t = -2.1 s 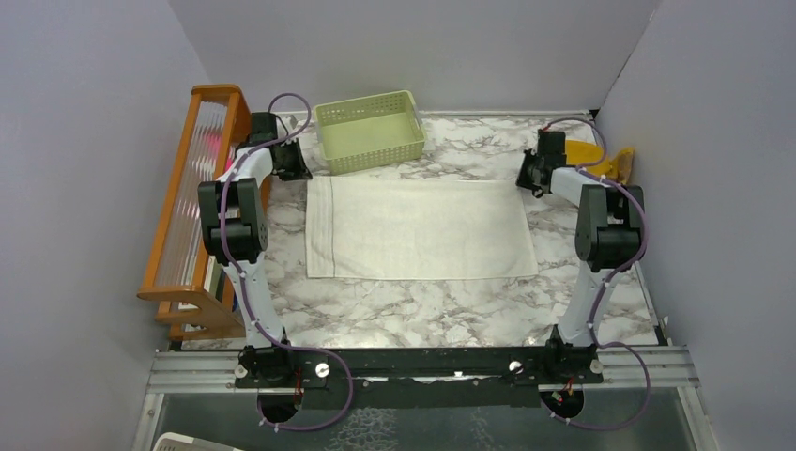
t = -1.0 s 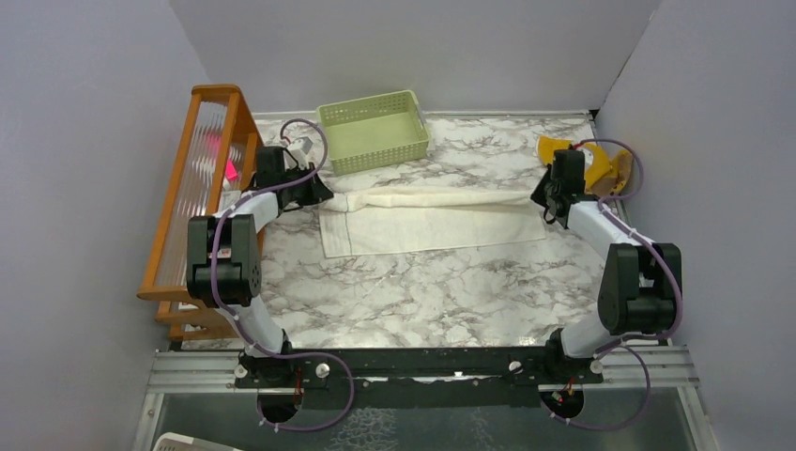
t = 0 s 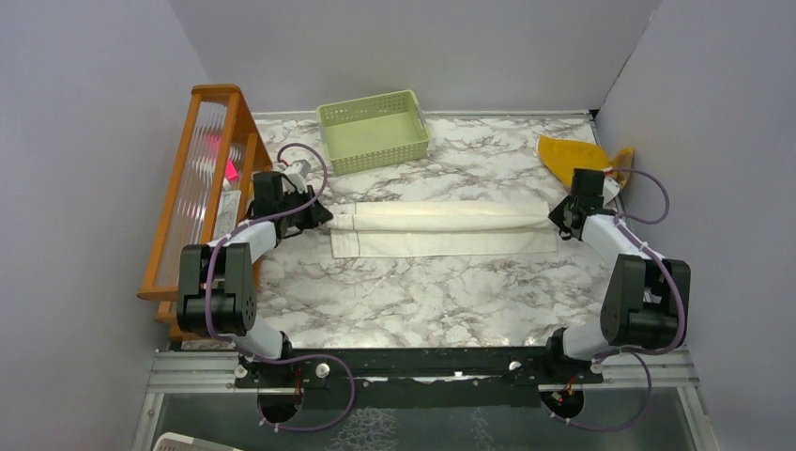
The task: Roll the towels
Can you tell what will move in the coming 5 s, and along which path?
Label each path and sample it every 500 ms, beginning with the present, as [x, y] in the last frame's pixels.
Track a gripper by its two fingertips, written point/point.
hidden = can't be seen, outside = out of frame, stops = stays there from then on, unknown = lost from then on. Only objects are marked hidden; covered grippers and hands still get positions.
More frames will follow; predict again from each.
white towel: [442, 229] [444, 231] [444, 233] [448, 234] [446, 235] [447, 236] [449, 238] [450, 239] [443, 237] [408, 225] [393, 221]
robot's left gripper: [331, 214]/[331, 214] [332, 221]/[333, 221] [334, 226]/[334, 226] [328, 227]/[351, 226] [331, 211]/[348, 209] [334, 231]/[348, 227] [347, 248]/[353, 244] [345, 256]/[354, 243] [359, 254]/[362, 250] [307, 210]/[308, 210] [300, 204]/[301, 204]
robot's right gripper: [558, 219]/[559, 220] [561, 224]/[562, 225] [563, 239]/[564, 240] [558, 233]/[580, 257] [523, 180]/[549, 197] [505, 195]/[533, 207] [503, 194]/[531, 206] [501, 195]/[529, 207] [500, 195]/[528, 206] [496, 192]/[523, 202] [474, 188]/[501, 193]

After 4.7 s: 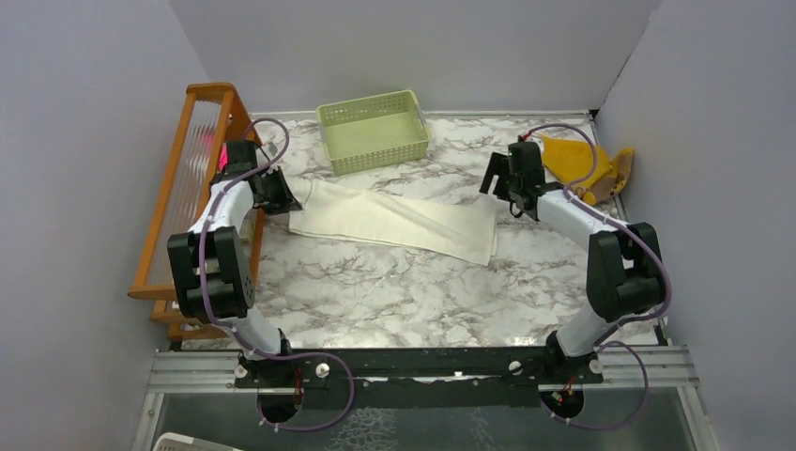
white towel: [393, 221] [393, 221] [393, 222] [393, 223] [393, 223] [394, 219] [397, 216] [404, 215] [421, 214] [437, 212] [447, 212]
robot's left gripper: [299, 207]/[300, 207] [300, 209]/[301, 208] [302, 215]/[302, 214] [302, 216]/[303, 215] [302, 217]/[303, 217] [302, 218]/[303, 218] [303, 219]/[303, 218] [305, 219]/[306, 219] [379, 186]/[380, 186] [437, 193]/[438, 193] [466, 203]/[467, 203]
robot's right gripper: [486, 184]/[513, 192] [473, 208]/[499, 211] [482, 215]/[496, 217] [486, 216]/[501, 219] [480, 223]/[489, 225] [483, 194]/[485, 194] [492, 194]/[494, 195] [492, 182]/[505, 185] [485, 178]/[498, 180] [502, 174]/[517, 178] [507, 183]/[522, 188]

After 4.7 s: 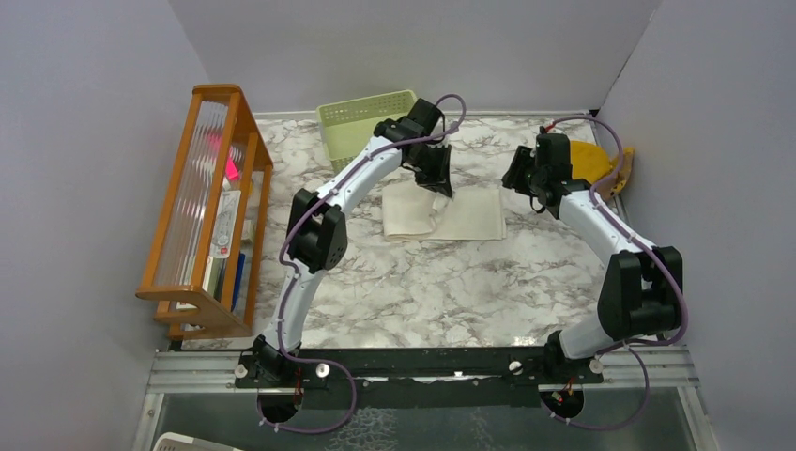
white towel: [444, 212] [449, 212] [454, 213] [456, 213] [456, 213] [448, 210] [430, 206] stops
robot's left gripper: [450, 196]/[450, 196] [471, 201]/[472, 201] [488, 199]/[489, 199] [482, 199]/[499, 195] [425, 195]/[432, 193] [413, 221]/[414, 221] [419, 228]/[422, 226] [398, 192]/[404, 186] [382, 209]/[391, 205] [373, 211]/[383, 207] [370, 209]/[380, 206]
robot's right gripper: [505, 178]/[520, 183] [508, 186]/[524, 192] [513, 189]/[535, 197] [521, 189]/[543, 199] [468, 198]/[483, 201] [462, 195]/[475, 198] [422, 176]/[439, 174] [429, 244]/[440, 223] [421, 258]/[424, 235] [416, 258]/[416, 238] [415, 254]/[416, 241]

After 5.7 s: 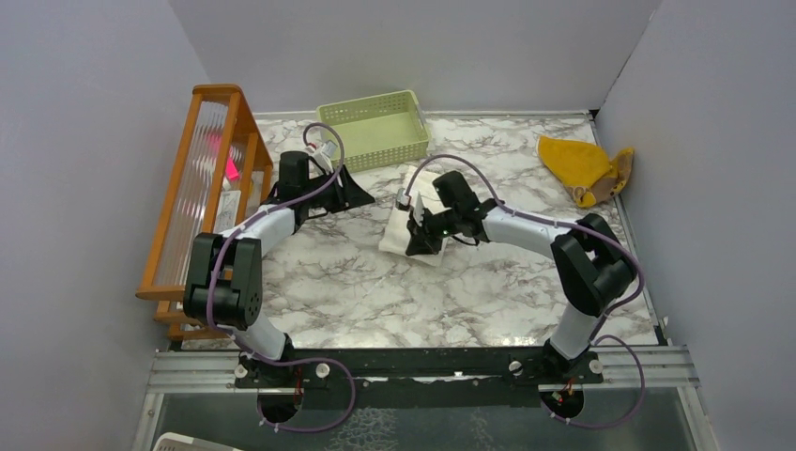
robot's left gripper: [365, 201]/[373, 198] [380, 203]/[387, 202] [397, 222]/[404, 222] [397, 243]/[403, 242] [395, 239]/[400, 236] [393, 235]/[398, 232] [393, 235]/[398, 232] [393, 236]/[398, 233] [391, 235]/[396, 232] [383, 232]/[387, 228] [350, 202]/[358, 196]
robot's right gripper: [406, 252]/[406, 251] [400, 238]/[401, 238] [405, 247]/[405, 247] [405, 248]/[406, 248] [405, 247]/[406, 248] [405, 233]/[415, 230] [401, 254]/[406, 236] [398, 255]/[400, 239] [404, 257]/[406, 243] [400, 250]/[400, 248] [396, 260]/[396, 259]

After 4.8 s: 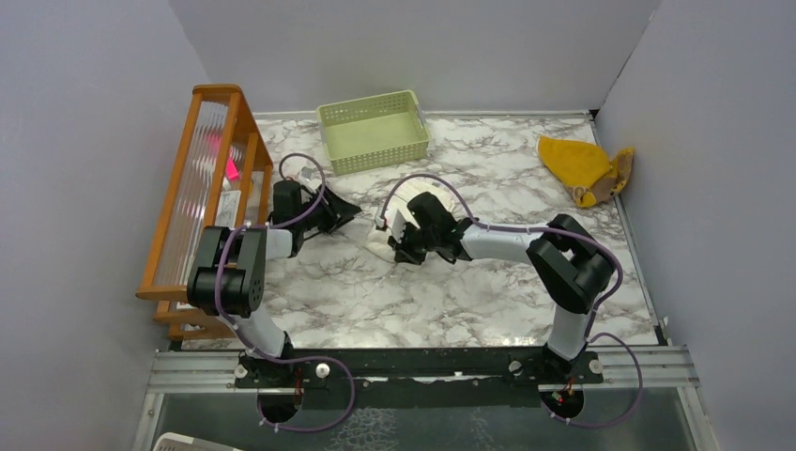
robot's left gripper: [354, 215]/[361, 209] [351, 204]/[361, 201] [385, 218]/[396, 217] [404, 223]/[413, 222] [409, 225]/[417, 223] [408, 222]/[415, 220] [410, 222]/[417, 220] [410, 221]/[418, 220] [410, 221]/[418, 220] [402, 221]/[409, 218] [368, 209]/[377, 202]
robot's right gripper: [396, 258]/[396, 256] [407, 247]/[407, 246] [414, 246]/[414, 247] [415, 241]/[416, 242] [416, 242]/[416, 243] [428, 228]/[438, 230] [430, 222]/[444, 209] [411, 250]/[423, 226] [419, 256]/[429, 235] [416, 243]/[417, 241] [418, 249]/[419, 247]

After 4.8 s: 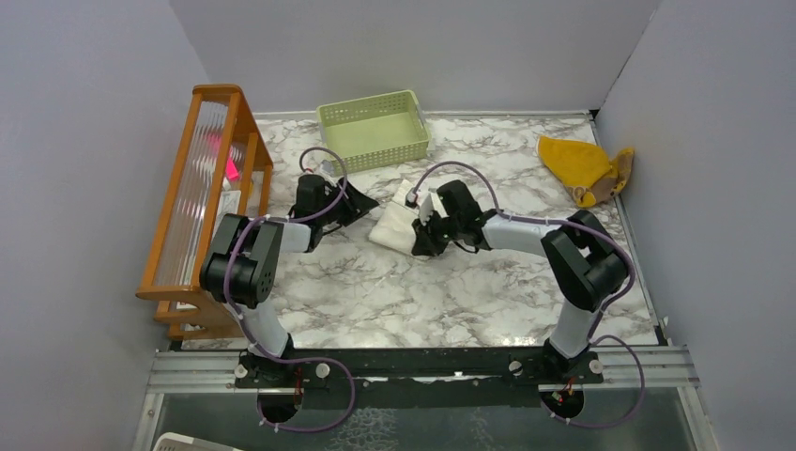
robot's left gripper: [370, 210]/[379, 203] [384, 213]/[393, 210] [404, 225]/[410, 222] [406, 221]/[411, 219] [406, 222]/[412, 220] [406, 222]/[412, 221] [395, 219]/[402, 216] [380, 203]/[388, 200] [398, 213]/[407, 212] [410, 222]/[418, 221] [410, 216]/[418, 214]
robot's right gripper: [414, 251]/[415, 249] [423, 253]/[424, 253] [426, 251]/[427, 251] [424, 237]/[435, 240] [409, 263]/[419, 234] [414, 254]/[420, 233] [416, 234]/[417, 232] [409, 244]/[410, 243] [414, 240]/[415, 240] [421, 236]/[422, 237] [418, 236]/[437, 214]

